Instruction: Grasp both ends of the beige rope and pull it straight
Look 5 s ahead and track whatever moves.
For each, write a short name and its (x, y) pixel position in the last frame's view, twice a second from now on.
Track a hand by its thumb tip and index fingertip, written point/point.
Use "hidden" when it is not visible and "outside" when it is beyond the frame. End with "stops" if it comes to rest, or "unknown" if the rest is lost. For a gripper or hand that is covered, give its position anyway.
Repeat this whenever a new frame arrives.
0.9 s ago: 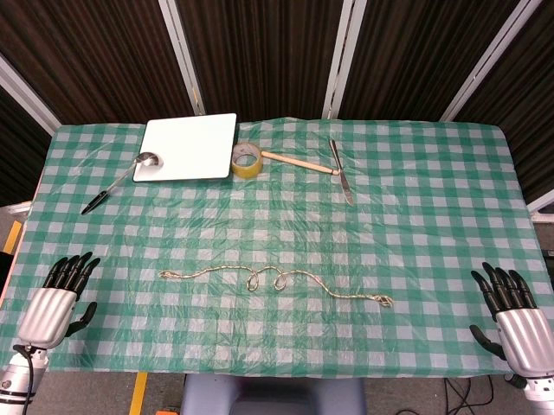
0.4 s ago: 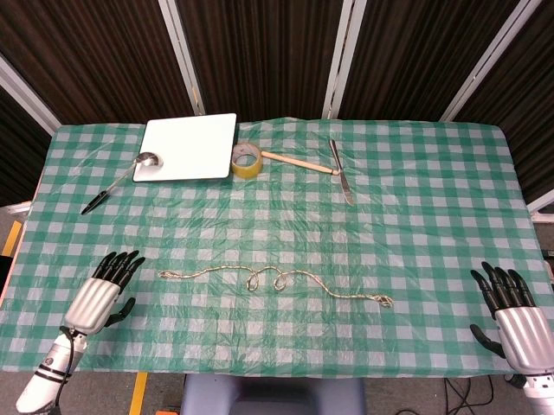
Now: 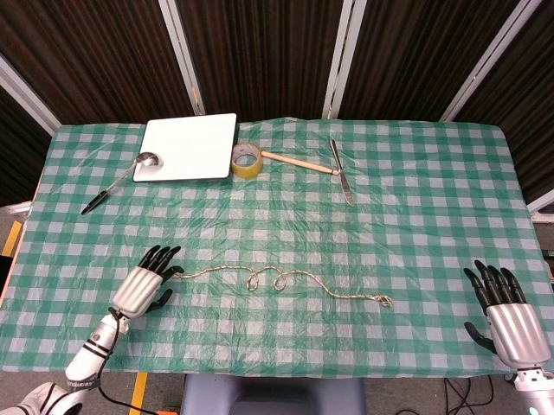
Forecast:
left robot hand: (171, 290)/(183, 271) (180, 281)/(188, 267) (176, 280)/(179, 274) (173, 280)/(175, 275) (171, 280)/(173, 275) (168, 281)/(170, 276) (165, 281)/(167, 276) (164, 280)/(165, 275) (164, 280)/(165, 275) (162, 278)/(163, 274) (146, 267)/(148, 262)
right robot hand: (467, 323)/(465, 269) (466, 324)/(464, 270) (470, 324)/(469, 270) (463, 324)/(461, 270) (425, 316)/(418, 280) (389, 305)/(382, 290) (374, 299)/(370, 292) (371, 299)/(368, 293) (372, 300)/(368, 294) (376, 299)/(374, 294) (402, 286)/(401, 281)

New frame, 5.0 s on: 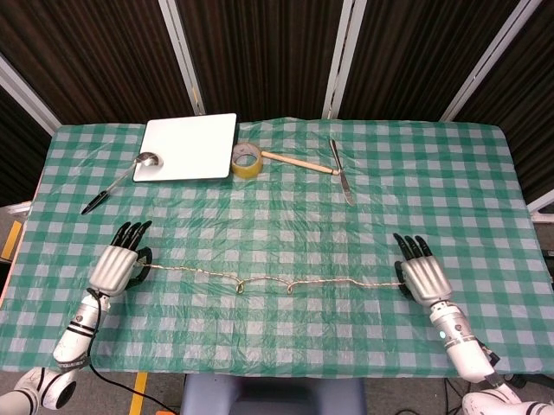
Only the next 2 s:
beige rope: (277, 279) (293, 274) (304, 278) (306, 279) (309, 277)
left robot hand: (146, 267)/(148, 262) (136, 264)/(138, 259) (142, 269)/(144, 264) (151, 273)/(152, 268) (152, 275)/(159, 243)
right robot hand: (402, 286)/(401, 281) (444, 282)/(446, 276) (460, 288)/(462, 282) (455, 290)/(456, 285) (455, 295)/(456, 289)

